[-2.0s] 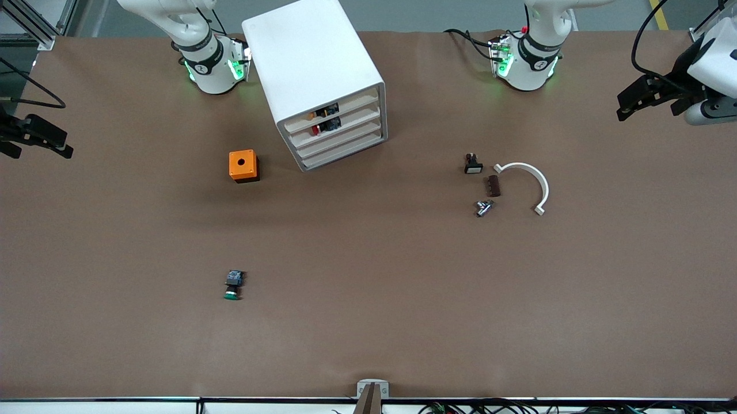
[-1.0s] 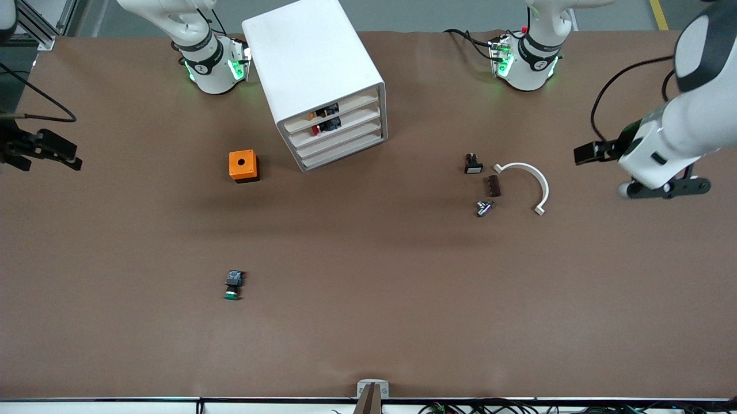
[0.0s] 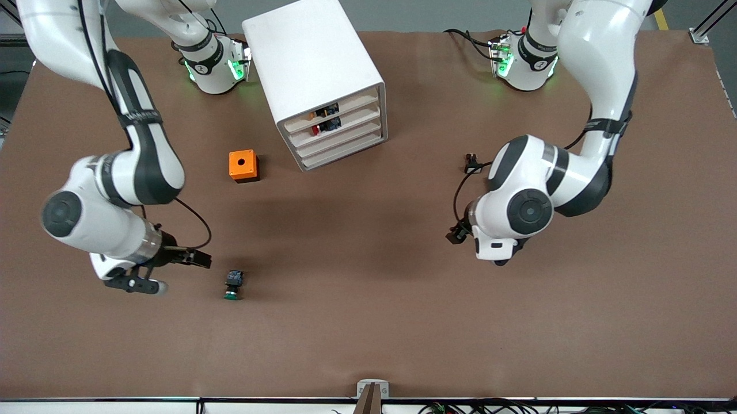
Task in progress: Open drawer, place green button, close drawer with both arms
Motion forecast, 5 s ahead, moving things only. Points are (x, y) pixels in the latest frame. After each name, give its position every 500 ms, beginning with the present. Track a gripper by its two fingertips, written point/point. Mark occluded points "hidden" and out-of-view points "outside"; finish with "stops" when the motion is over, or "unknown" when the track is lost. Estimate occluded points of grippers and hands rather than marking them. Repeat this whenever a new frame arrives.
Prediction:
green push button: (234, 284) (234, 284) (234, 284) (234, 284) (226, 284) (220, 271) (224, 250) (249, 220) (307, 189) (336, 179) (343, 179)
white drawer: (334, 129) (334, 129) (334, 129) (334, 129) (334, 129) (334, 129) (334, 129) (342, 143) (348, 155) stops
robot's left gripper: (452, 230)/(475, 204) (402, 221)/(411, 191) (372, 201)/(372, 173) (357, 185)/(352, 163) (344, 162)/(339, 142) (336, 150)/(332, 135) (332, 143)/(331, 138) (344, 165)/(343, 162) (358, 190)/(357, 178) (376, 211)/(376, 184) (432, 241)/(434, 208)
robot's right gripper: (177, 260)/(209, 265) (212, 272)/(240, 279) (220, 273)/(245, 280) (226, 274)/(243, 278) (223, 274)/(235, 277) (213, 263)/(226, 268) (221, 238)/(233, 247) (250, 203)/(261, 214) (314, 173)/(323, 185) (345, 164)/(352, 176) (353, 168)/(360, 180)

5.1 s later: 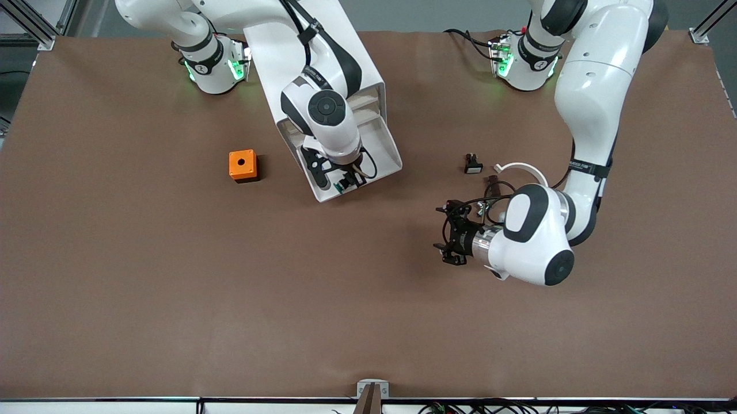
green push button: (343, 179) (343, 179) (343, 179) (343, 179) (343, 179) (343, 179) hidden hidden hidden (326, 141) (326, 141)
white drawer: (349, 158) (349, 158) (349, 158) (349, 158) (349, 158) (348, 156) (342, 145) (337, 134) stops
robot's left gripper: (436, 243)/(438, 210) (453, 250)/(465, 218) (444, 250)/(466, 227) (398, 238)/(426, 224) (369, 216)/(398, 208) (354, 200)/(383, 192) (339, 183)/(367, 173) (323, 159)/(351, 148) (324, 160)/(351, 149) (390, 216)/(419, 197) (509, 224)/(544, 202)
robot's right gripper: (352, 168)/(358, 181) (326, 167)/(342, 196) (191, 197)/(223, 217) (157, 206)/(193, 220) (157, 206)/(193, 220) (138, 211)/(176, 219) (96, 210)/(137, 216) (57, 183)/(100, 188) (49, 181)/(93, 186) (47, 163)/(91, 167) (38, 158)/(83, 161)

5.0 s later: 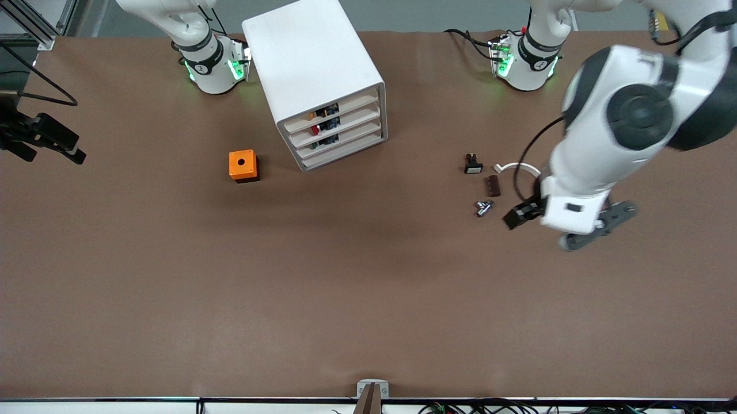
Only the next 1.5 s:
robot's left gripper: (514, 223)/(550, 201) (610, 184)/(655, 166) (652, 145)/(699, 130) (627, 121)/(673, 111)
robot's right gripper: (36, 158)/(82, 160) (18, 150)/(69, 151) (9, 137)/(62, 139) (8, 132)/(61, 133)

